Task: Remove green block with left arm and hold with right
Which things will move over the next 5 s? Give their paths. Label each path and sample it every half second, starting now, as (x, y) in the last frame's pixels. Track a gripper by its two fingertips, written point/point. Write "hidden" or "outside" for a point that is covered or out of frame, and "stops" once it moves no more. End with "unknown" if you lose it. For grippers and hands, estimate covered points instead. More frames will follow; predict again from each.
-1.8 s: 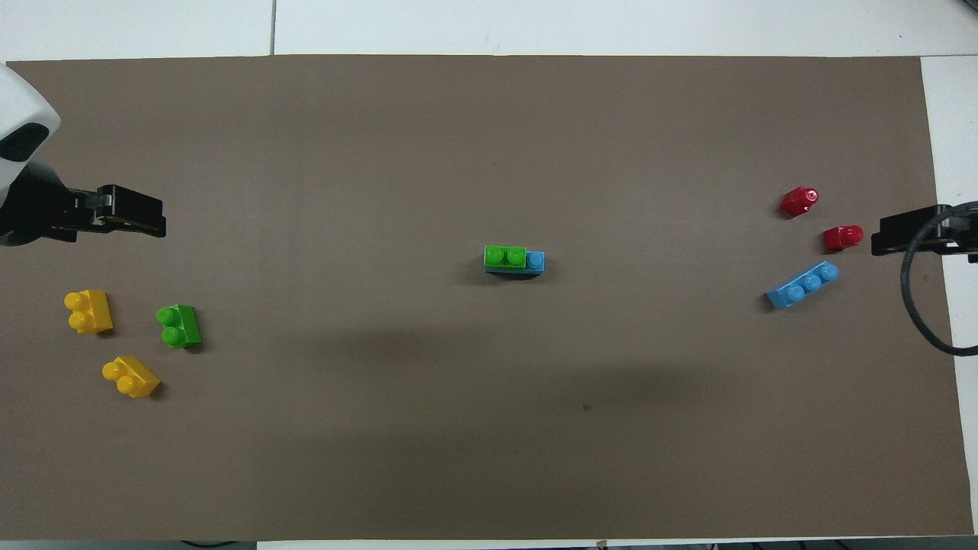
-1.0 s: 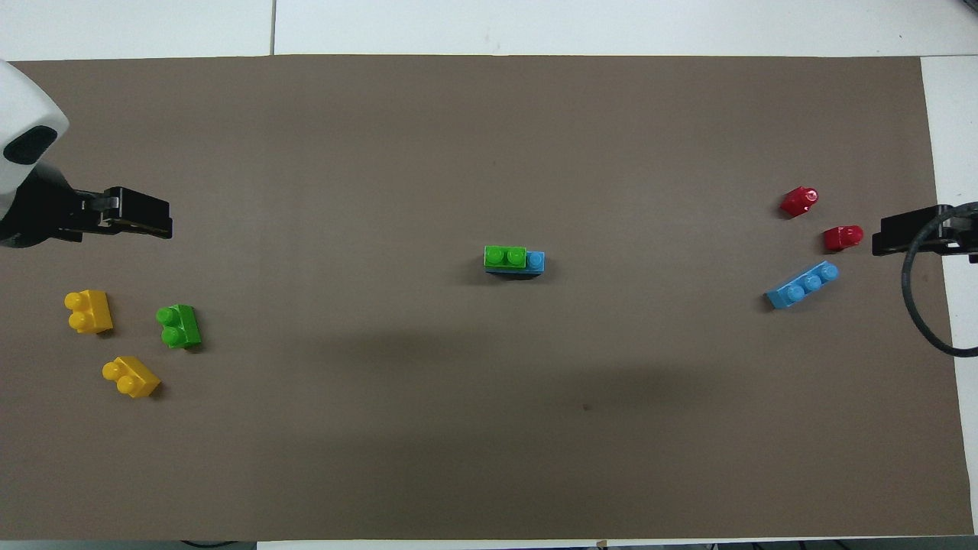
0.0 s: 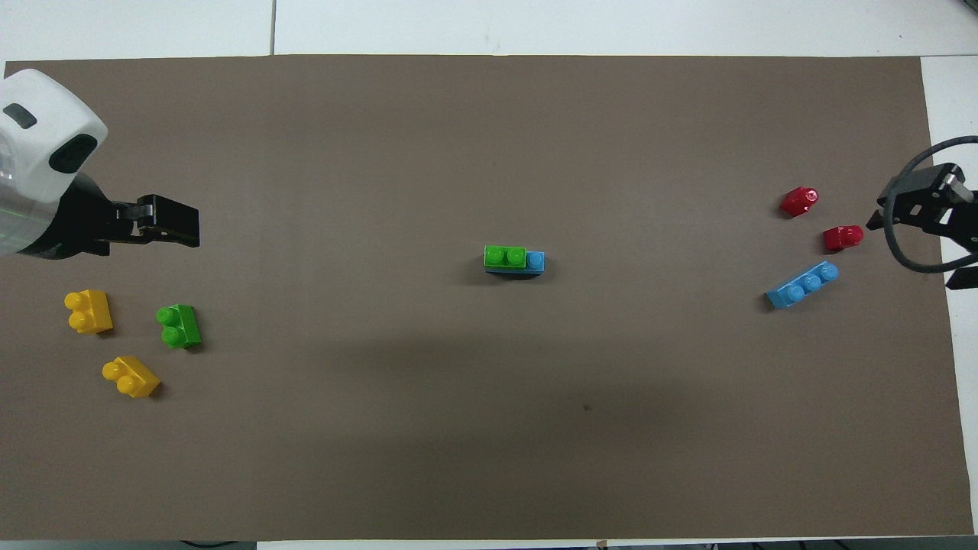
robot's left gripper: (235, 250)/(155, 275) (335, 262)/(283, 321) (385, 281)/(358, 353) (435, 305)/(418, 376) (462, 290)/(452, 357) (475, 277)/(469, 342) (480, 263)/(480, 324) (493, 244)/(498, 302) (493, 242)/(499, 298) (490, 234)/(497, 290) (490, 231)/(497, 287)
robot's right gripper: (918, 288)/(863, 215) (844, 301)/(813, 219) (773, 276)/(758, 198) (707, 249)/(700, 178) (649, 239)/(647, 174) (609, 257)/(607, 195) (587, 282)/(585, 224) (574, 283)/(572, 226) (553, 281)/(553, 227) (550, 281)/(551, 227) (538, 283)/(539, 230)

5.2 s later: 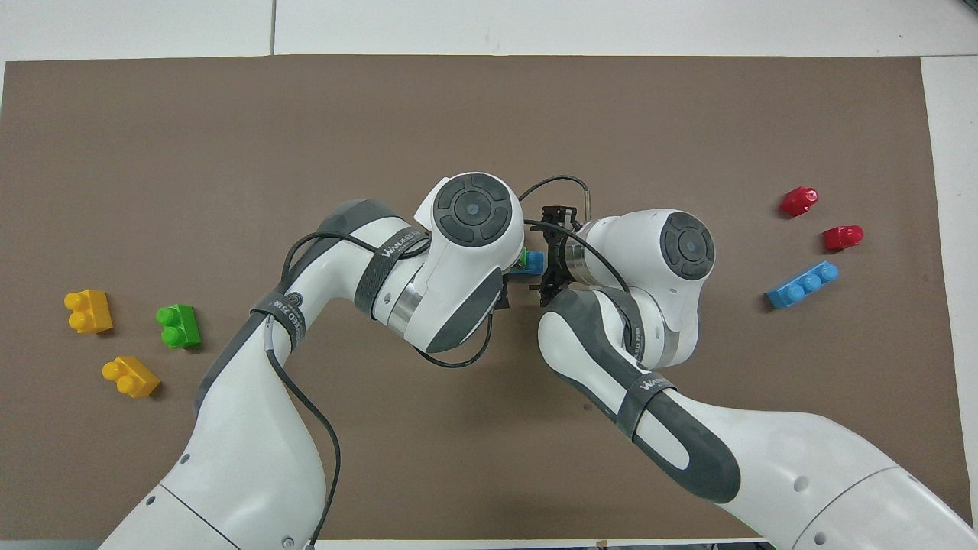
green block: (504, 258) (504, 258) (504, 258) (511, 245) (512, 243) hidden hidden (513, 235) (500, 235) (348, 224) (261, 228)
long blue block: (516, 264) (516, 264) (515, 263) (520, 247) (520, 244) (520, 243) (519, 242) (517, 240) (514, 237) (648, 184) (727, 195)
robot's left gripper: (490, 231)/(498, 286) (490, 228)/(499, 284) (490, 228)/(498, 283) (486, 223)/(496, 278) (487, 211)/(500, 265) (490, 226)/(495, 250) (490, 227)/(494, 248) (491, 219)/(497, 241) (445, 229)/(450, 255) (325, 210)/(323, 234) (237, 203)/(229, 225)
robot's right gripper: (536, 283)/(536, 230) (533, 280)/(533, 232) (536, 263)/(537, 243) (538, 256)/(539, 237) (537, 253)/(539, 234) (538, 250)/(539, 231) (538, 250)/(540, 230) (534, 249)/(536, 230) (540, 238)/(542, 218) (667, 189)/(665, 167) (756, 204)/(753, 183)

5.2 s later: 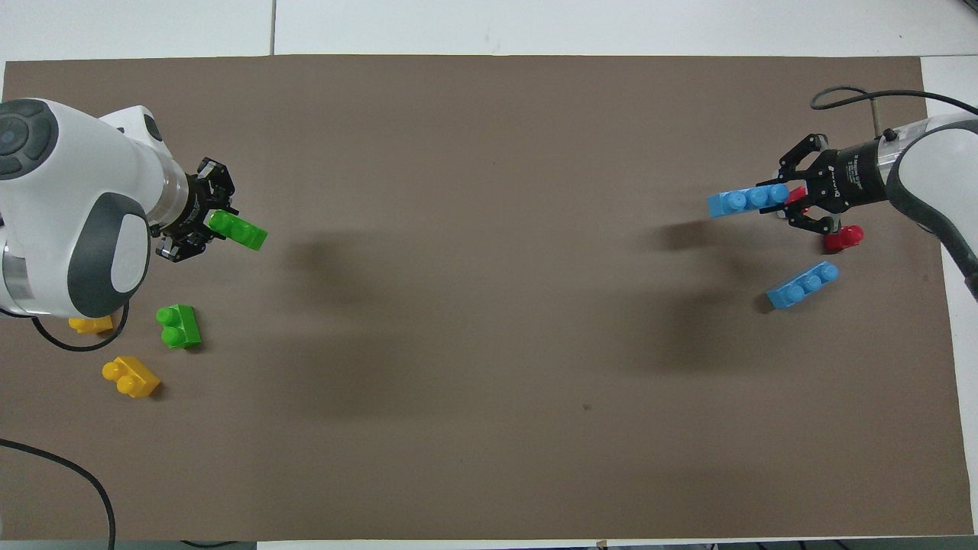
green block: (237, 229) (206, 240) (186, 250) (194, 255) (186, 254) stops
long blue block: (749, 200) (749, 203) (749, 202) (754, 210) (745, 224) (742, 230) stops
robot's left gripper: (228, 211)/(218, 232) (195, 219)/(182, 238) (180, 229)/(167, 247) (195, 233)/(182, 250) (180, 232)/(167, 248) (186, 223)/(160, 256) (171, 215)/(134, 258) (139, 172)/(85, 213) (126, 181)/(45, 190) (139, 201)/(51, 206) (140, 204)/(53, 209)
robot's right gripper: (763, 208)/(760, 187) (763, 211)/(759, 191) (766, 211)/(763, 191) (767, 221)/(766, 202) (760, 231)/(758, 212) (757, 237)/(755, 218) (773, 242)/(768, 195) (825, 219)/(815, 160) (909, 209)/(862, 151) (958, 240)/(869, 229) (963, 238)/(873, 242)

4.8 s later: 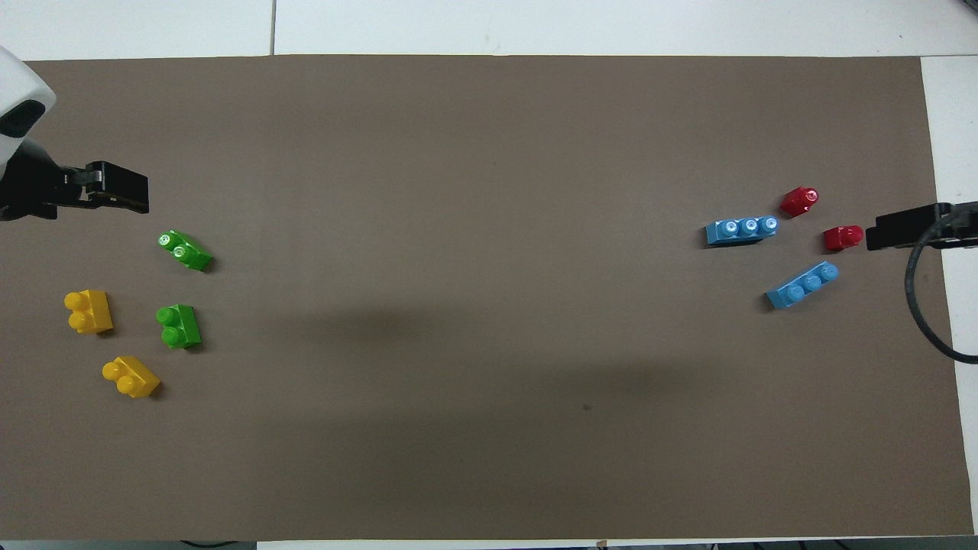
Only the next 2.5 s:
robot's left gripper: (138, 202)/(51, 207) (146, 220)/(58, 225) (129, 259)/(39, 267) (136, 258)/(48, 265) (141, 252)/(55, 260) (141, 252)/(56, 260)

